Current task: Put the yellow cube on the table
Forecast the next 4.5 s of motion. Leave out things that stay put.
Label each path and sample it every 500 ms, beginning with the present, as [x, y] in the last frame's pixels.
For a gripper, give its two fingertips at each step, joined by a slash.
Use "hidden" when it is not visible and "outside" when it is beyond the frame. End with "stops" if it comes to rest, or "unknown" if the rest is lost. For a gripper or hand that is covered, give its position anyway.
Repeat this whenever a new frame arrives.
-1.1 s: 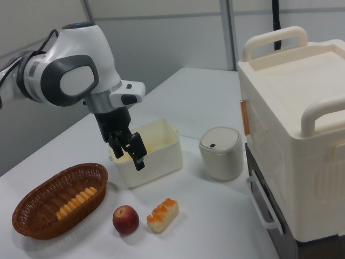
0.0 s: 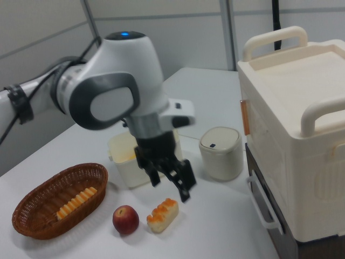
gripper: [185, 199]/[158, 185] [219, 258]/[182, 239] outside outside outside outside [220, 242]/[199, 235] [197, 217]/[172, 210] [161, 184]/[144, 177] [136, 168]/[117, 159]

